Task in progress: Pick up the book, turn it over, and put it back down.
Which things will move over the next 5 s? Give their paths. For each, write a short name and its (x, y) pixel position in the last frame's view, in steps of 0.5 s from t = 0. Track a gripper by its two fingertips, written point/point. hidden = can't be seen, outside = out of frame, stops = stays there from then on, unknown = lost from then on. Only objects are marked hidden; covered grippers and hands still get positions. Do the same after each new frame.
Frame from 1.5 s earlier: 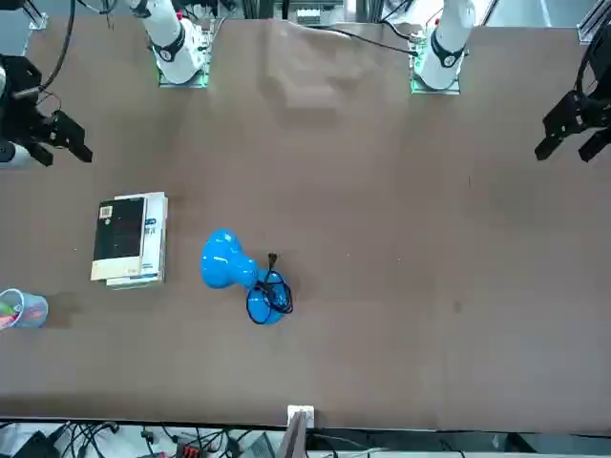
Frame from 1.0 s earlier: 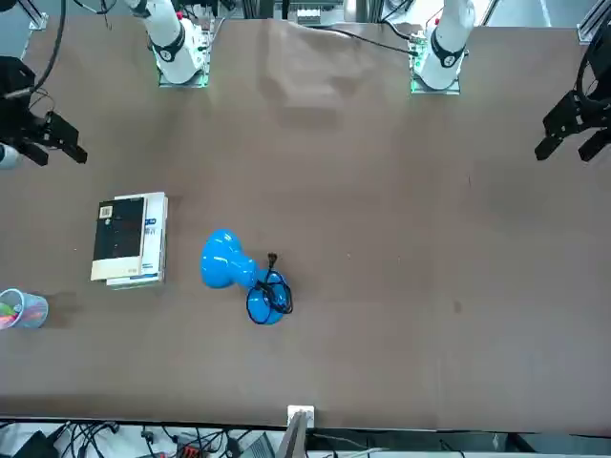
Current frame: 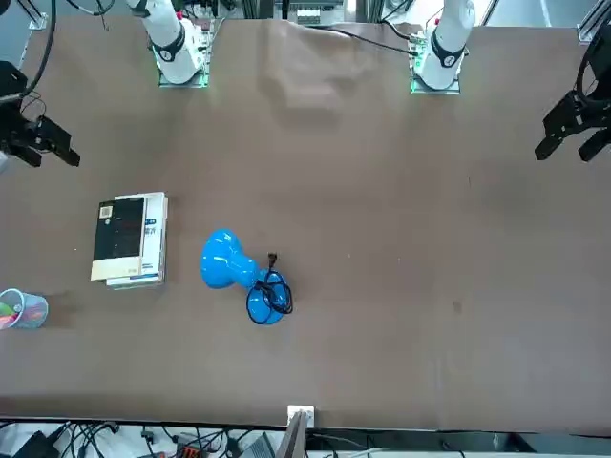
left gripper: (77, 164)/(37, 165) (68, 174)/(32, 175) (60, 184)/(26, 185) (59, 198)/(37, 201) (61, 215)/(52, 219) (70, 221)/(68, 228) (84, 228)/(81, 235) (94, 240)/(91, 243) (99, 244)/(96, 248) (101, 246)/(99, 249) (95, 246)/(93, 248)

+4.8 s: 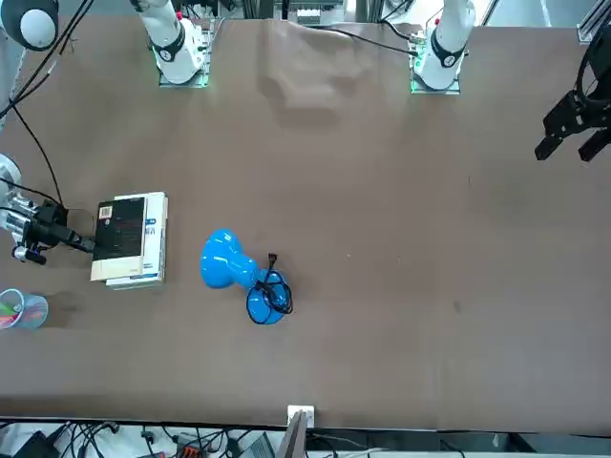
black and cream book: (118, 239) (107, 236) (95, 233) (83, 230) (53, 222) (42, 228) (60, 238) (92, 245) (118, 233) (120, 229) (121, 230)
left gripper: (101, 247)/(99, 250) (88, 244)/(86, 247) (74, 241)/(73, 244) (61, 238)/(60, 240) (40, 234)/(38, 237) (41, 238)/(37, 240) (62, 242)/(61, 244) (92, 244)/(95, 246) (121, 236)/(124, 238) (127, 231)/(130, 234) (130, 232)/(133, 234)

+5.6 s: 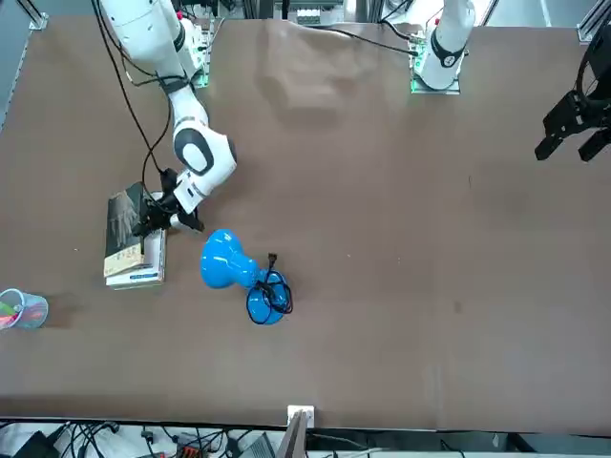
left gripper: (133, 232)/(136, 235) (134, 234)/(137, 237) (135, 235)/(138, 238) (136, 234)/(144, 240) (132, 234)/(153, 242) (129, 235)/(152, 245) (131, 239)/(155, 249) (132, 237)/(157, 246) (129, 236)/(156, 244) (129, 237)/(157, 246) (131, 243)/(159, 250)

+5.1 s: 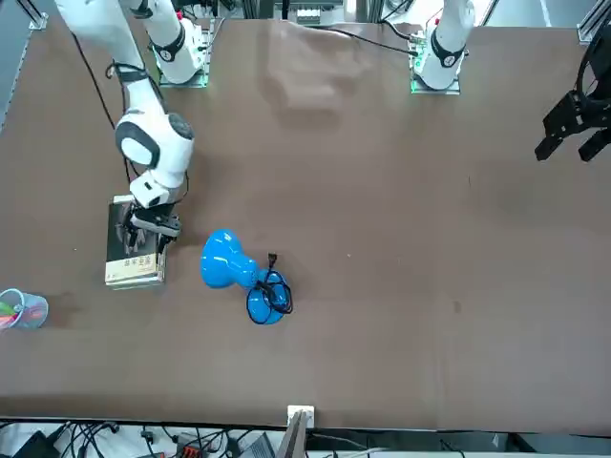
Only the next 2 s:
left gripper: (131, 245)/(159, 252) (128, 253)/(160, 255) (125, 244)/(146, 251) (123, 234)/(131, 247) (120, 225)/(116, 242)

